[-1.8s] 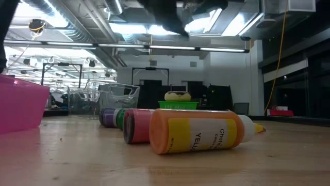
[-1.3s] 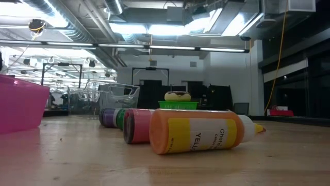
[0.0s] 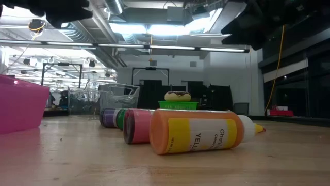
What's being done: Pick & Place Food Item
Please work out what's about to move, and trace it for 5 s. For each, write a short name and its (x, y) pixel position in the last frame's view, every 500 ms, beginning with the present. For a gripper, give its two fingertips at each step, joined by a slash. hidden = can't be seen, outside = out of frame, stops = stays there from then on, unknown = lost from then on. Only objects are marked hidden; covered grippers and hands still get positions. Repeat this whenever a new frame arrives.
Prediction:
red food packet: (202, 124) (202, 124) (202, 124) (204, 124) (205, 124) (205, 123) (206, 123) (206, 123) (212, 123) (219, 122) (222, 117)
green food coloring bottle: (146, 120) (146, 120) (146, 120) (145, 120) (144, 120) (144, 120) (140, 122) (137, 122) stops
robot's left gripper: (93, 15)/(89, 6) (109, 55)/(105, 50) (143, 76)/(138, 85) (157, 101)/(151, 113) (171, 84)/(165, 96) (170, 92)/(160, 103) (171, 114)/(159, 126) (175, 119)/(162, 131) (182, 123)/(171, 135) (184, 123)/(183, 124) (197, 103)/(197, 103)
robot's right gripper: (220, 30)/(221, 39) (212, 14)/(212, 24) (202, 27)/(204, 36) (202, 26)/(204, 36) (202, 26)/(203, 35) (202, 25)/(203, 35) (203, 23)/(203, 34) (203, 23)/(203, 34) (202, 21)/(202, 32) stops

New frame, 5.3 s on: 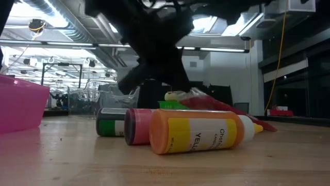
red food packet: (220, 111) (187, 102) (154, 94) (153, 101) (161, 113) (161, 113) (161, 113) (162, 113) (155, 100) (147, 87) (139, 74)
robot's left gripper: (187, 89)/(187, 89) (176, 47)/(176, 47) (155, 18)/(155, 18) (139, 20)/(138, 20) (145, 71)/(131, 84) (147, 82)/(133, 98) (144, 91)/(129, 107) (151, 93)/(142, 106) (152, 106)/(152, 107) (155, 86)/(155, 86) (137, 32)/(137, 32)
robot's right gripper: outside/(198, 7) outside outside outside outside stops

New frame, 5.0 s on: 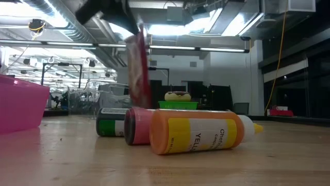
red food packet: (139, 74) (121, 62) (92, 87) (72, 116) (68, 126) stops
robot's left gripper: (137, 32)/(137, 32) (122, 20)/(122, 20) outside outside outside (111, 10)/(106, 3) (113, 59)/(107, 66) (93, 88)/(89, 102) (43, 116)/(26, 143) (45, 124)/(26, 152) (52, 121)/(40, 146)

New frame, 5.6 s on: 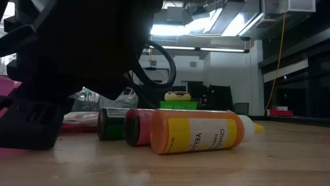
red food packet: (71, 123) (75, 122) (89, 114) (107, 98) (121, 84) (115, 91) (109, 110) (106, 123) stops
robot's left gripper: (48, 136)/(47, 136) (64, 127)/(64, 127) (93, 111)/(93, 112) (121, 73)/(121, 73) (132, 41)/(132, 41) (117, 58)/(117, 58) (108, 99)/(108, 99) (92, 124)/(92, 124) (101, 109)/(95, 123) (98, 117)/(90, 139) (93, 121)/(84, 146)

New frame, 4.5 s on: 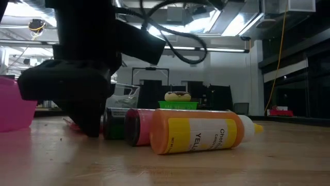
red food packet: (103, 124) (103, 124) (105, 123) (109, 119) (118, 102) (119, 78) (116, 51) (90, 20) (64, 0) hidden hidden
pink plastic bin: (17, 104) (17, 104) (17, 104) (17, 104) (17, 104) (17, 104) (17, 104) (17, 104) (17, 104) (12, 104) (6, 103)
robot's left gripper: (98, 117)/(90, 139) (93, 121)/(84, 146) (89, 132)/(87, 138) (85, 123)/(85, 123) (108, 88)/(108, 88) (105, 38)/(105, 38) (108, 6)/(108, 6) outside outside outside outside

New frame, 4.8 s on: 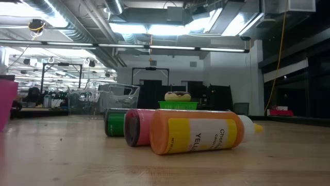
robot's left gripper: outside outside outside (74, 13)/(79, 9) (140, 9)/(147, 8) (189, 37)/(194, 33) (161, 89)/(160, 94) (156, 93)/(151, 100) (153, 99)/(147, 105) (159, 113)/(151, 119) (160, 112)/(152, 118)
robot's right gripper: outside outside outside outside outside (215, 4)/(216, 14) (207, 7)/(211, 18) (202, 16)/(206, 26) stops

